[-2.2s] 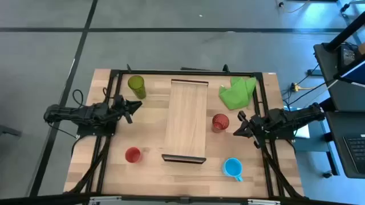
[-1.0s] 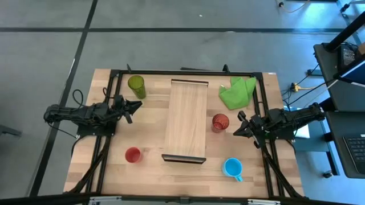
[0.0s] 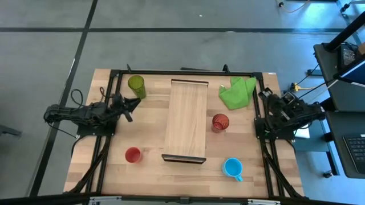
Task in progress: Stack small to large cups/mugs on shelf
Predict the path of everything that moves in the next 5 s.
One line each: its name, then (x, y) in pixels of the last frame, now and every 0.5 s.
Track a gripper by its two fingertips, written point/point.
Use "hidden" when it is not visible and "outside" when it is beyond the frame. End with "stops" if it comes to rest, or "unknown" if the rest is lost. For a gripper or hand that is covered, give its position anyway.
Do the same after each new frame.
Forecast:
robot's left gripper: (141, 99)/(141, 100) (123, 82)/(123, 83) (112, 78)/(111, 79) (103, 76)/(101, 78) (94, 65)/(93, 68) (119, 70)/(119, 72) (118, 74)/(120, 76) (140, 81)/(142, 83) (136, 82)/(137, 84) (141, 84)/(142, 86) (140, 85)/(141, 87)
robot's right gripper: (270, 95)/(269, 95) (269, 72)/(269, 71) (274, 61)/(274, 60) (275, 64)/(275, 63) (265, 68)/(265, 67) (252, 66)/(252, 65) (248, 70)/(248, 70) (242, 73)/(243, 72) (241, 77)/(245, 74) (241, 117)/(243, 115) (237, 155)/(240, 152)

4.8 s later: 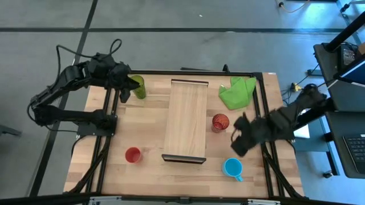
blue mug: (232, 169) (232, 169) (232, 169) (232, 169) (232, 169) (232, 169) (231, 169) (231, 162) (217, 131) (200, 105) (194, 92)
robot's right gripper: (236, 144)/(238, 141) (239, 162)/(243, 159) (240, 159)/(244, 157) (241, 158)/(244, 156) (235, 164)/(240, 162) (236, 164)/(241, 161) (235, 166)/(238, 164) (237, 158)/(237, 158) (225, 122)/(225, 122) (199, 92)/(200, 91) (192, 84)/(192, 83)

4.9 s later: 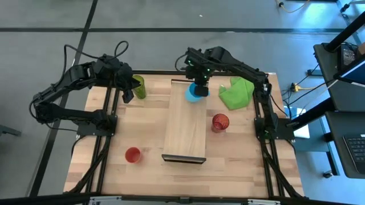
robot's left gripper: (140, 83)/(141, 85) (140, 83)/(141, 85) (140, 82)/(141, 84) (140, 82)/(141, 84) (144, 92)/(144, 94) (121, 119)/(121, 120) (126, 107)/(124, 109) (122, 150)/(118, 153) (125, 150)/(125, 153) (132, 145)/(133, 148) (131, 145)/(132, 149)
robot's right gripper: (196, 84)/(196, 84) (193, 82)/(193, 80) (191, 76)/(192, 71) (193, 75)/(195, 71) (224, 92)/(226, 90) (225, 113)/(228, 111) (223, 101)/(227, 98) (223, 98)/(227, 94) (224, 102)/(227, 97) (224, 107)/(227, 102) (225, 108)/(227, 102)

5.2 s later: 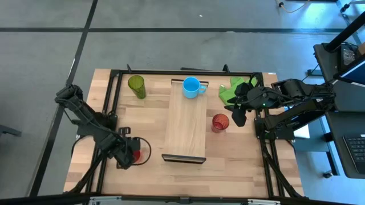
small red cup: (133, 155) (133, 155) (143, 141) (163, 116) (182, 102) (189, 103) stops
robot's left gripper: (131, 146)/(131, 151) (133, 146)/(133, 151) (139, 144)/(139, 144) (161, 102)/(161, 102) (178, 98)/(178, 98) (183, 96)/(184, 97) (181, 97)/(181, 97) (182, 96)/(184, 97) (183, 94)/(184, 95) (181, 88)/(182, 89) (162, 97)/(163, 98)
robot's right gripper: (225, 108)/(227, 102) (225, 108)/(227, 102) (226, 108)/(228, 102) (238, 103)/(243, 99) (239, 102)/(244, 99) (238, 101)/(244, 98) (239, 101)/(244, 98) (239, 101)/(244, 98) (239, 101)/(244, 98) (239, 101)/(244, 98) (240, 114)/(244, 110)

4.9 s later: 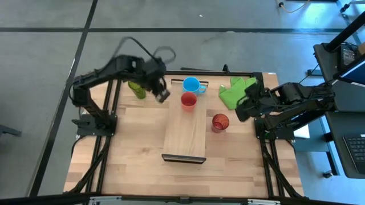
translucent red tumbler: (220, 123) (220, 123) (219, 123) (216, 123) (217, 125) (215, 128) (218, 126) (202, 121) (188, 119) stops
robot's left gripper: (162, 90)/(163, 91) (165, 105)/(166, 106) (160, 102)/(161, 103) (159, 101)/(160, 102) (159, 100)/(160, 102) (159, 97)/(160, 99) (159, 94)/(160, 96) (158, 92)/(159, 93) (155, 93)/(156, 94) (154, 93)/(155, 94) (149, 90)/(150, 92)
robot's right gripper: (239, 105)/(244, 102) (231, 131)/(235, 127) (225, 123)/(229, 121) (224, 120)/(228, 118) (220, 121)/(224, 119) (221, 123)/(223, 122) (229, 119)/(229, 119) (207, 117)/(207, 117) (195, 111)/(196, 111) (192, 111)/(193, 109) (186, 106)/(189, 102)

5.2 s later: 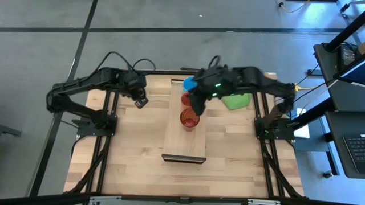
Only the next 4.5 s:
tall green tumbler: hidden (137, 87) (137, 87) (137, 87) (137, 87) (137, 87) (138, 87) (146, 103) (164, 132) (174, 140)
robot's left gripper: (140, 93)/(141, 94) (138, 92)/(140, 95) (137, 88)/(139, 92) (136, 90)/(138, 94) (137, 87)/(139, 91) (138, 89)/(139, 91) (138, 92)/(138, 92) (142, 101)/(142, 101) (164, 145)/(164, 145) (172, 144)/(172, 144)
robot's right gripper: (186, 96)/(189, 92) (198, 80)/(201, 76) (234, 60)/(237, 55) (258, 59)/(262, 55) (251, 64)/(256, 60) (255, 61)/(260, 58) (264, 61)/(269, 58) (265, 63)/(269, 60) (262, 68)/(266, 65) (235, 104)/(237, 101)

